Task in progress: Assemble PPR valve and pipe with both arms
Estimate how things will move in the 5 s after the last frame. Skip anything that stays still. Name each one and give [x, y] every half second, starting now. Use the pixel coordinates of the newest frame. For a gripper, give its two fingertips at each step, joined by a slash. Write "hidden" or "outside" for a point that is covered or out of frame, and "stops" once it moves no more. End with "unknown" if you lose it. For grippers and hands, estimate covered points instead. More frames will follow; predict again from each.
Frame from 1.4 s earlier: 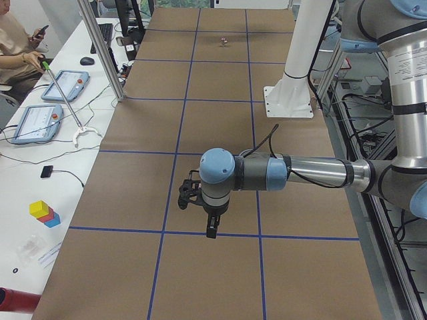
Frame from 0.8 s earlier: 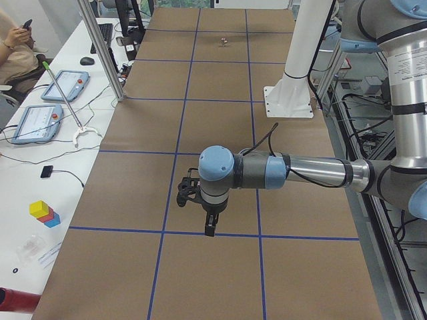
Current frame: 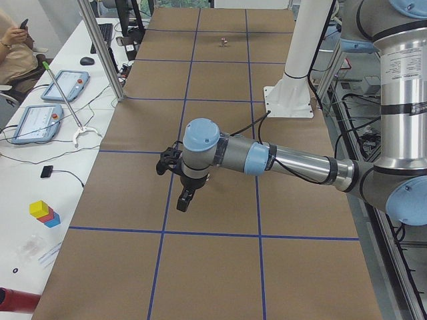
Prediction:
white PPR valve: hidden hidden hidden [205, 173] [205, 173] [205, 173] [205, 173] [206, 170] [208, 156] [211, 130] [213, 111]
robot's left gripper: [184, 209]/[195, 188] [175, 186]/[189, 167] [190, 175]/[200, 157] [197, 177]/[206, 162] [202, 175]/[212, 161] [199, 176]/[209, 163] [199, 178]/[208, 165] [202, 175]/[207, 168] [204, 160]/[208, 153] [209, 135]/[210, 128] [216, 109]/[216, 102]

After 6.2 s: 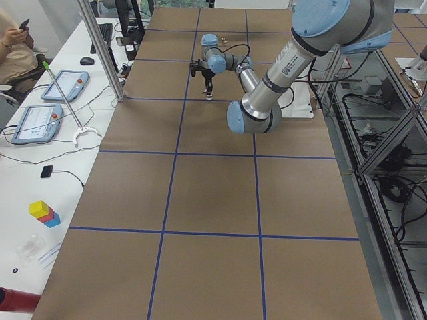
robot's left gripper: [209, 95]/[208, 90] [208, 96]/[207, 91] [208, 96]/[207, 91] [208, 95]/[208, 87] [213, 88]/[214, 78] [215, 101]/[221, 90] [200, 130]/[211, 118] [192, 165]/[204, 148] [194, 172]/[206, 154] stops
robot's right gripper: [212, 9]/[209, 4] [212, 9]/[209, 4] [212, 9]/[209, 4] [212, 9]/[209, 4] [212, 9]/[209, 4] [212, 11]/[209, 6] [213, 17]/[212, 13] [216, 27]/[214, 22] [219, 35]/[217, 29] [223, 42]/[221, 35] [225, 44]/[222, 37]

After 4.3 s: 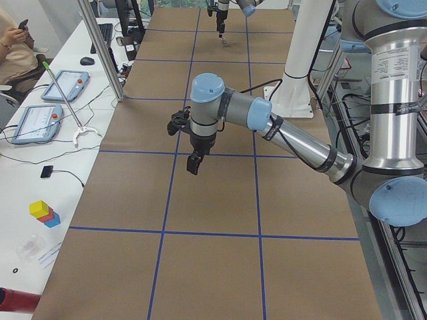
small metal pipe fitting: [223, 42] [223, 42] [223, 42] [223, 42] [223, 42] [223, 42] [221, 41] [216, 39] [213, 43] [212, 51] [211, 63]
robot's left gripper: [194, 174]/[206, 155] [194, 174]/[206, 156] [194, 174]/[206, 156] [194, 176]/[205, 157] [194, 176]/[205, 158] [194, 177]/[205, 158] [194, 179]/[205, 160] [194, 194]/[204, 174] [194, 226]/[204, 202] [196, 232]/[206, 208] [196, 232]/[206, 207]
robot's right gripper: [221, 39]/[219, 33] [224, 43]/[222, 37] [225, 44]/[223, 39] [225, 44]/[223, 41] [224, 45]/[223, 41] [224, 44]/[223, 42] [223, 43]/[222, 41] [217, 41]/[216, 39] [210, 39]/[210, 38] [208, 50]/[209, 48] [207, 65]/[209, 63]

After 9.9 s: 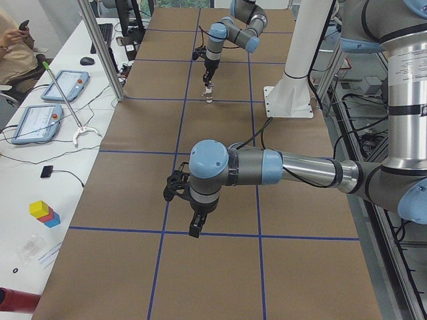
robot's left gripper: [197, 233]/[206, 208] [197, 232]/[206, 208] [197, 232]/[206, 207] [197, 232]/[206, 207] [196, 232]/[206, 207] [196, 232]/[205, 207] [195, 232]/[205, 207] [197, 233]/[206, 208] [199, 239]/[208, 213] stops
robot's right gripper: [207, 86]/[209, 84] [207, 87]/[209, 84] [207, 87]/[209, 84] [206, 87]/[208, 85] [206, 87]/[208, 85] [205, 88]/[209, 82] [200, 84]/[206, 76] [191, 69]/[196, 61] [189, 46]/[191, 39] [191, 31]/[191, 24] [200, 19]/[199, 13]

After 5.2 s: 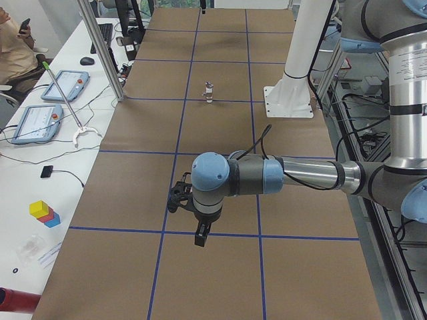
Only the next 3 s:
robot's left gripper: [202, 241]/[210, 215] [204, 240]/[211, 215] [208, 243]/[214, 217] [210, 249]/[216, 224] stops
robot's right gripper: [205, 16]/[203, 9] [214, 14]/[213, 8] [218, 15]/[218, 8] [223, 13]/[222, 7] [227, 11]/[227, 4] stops

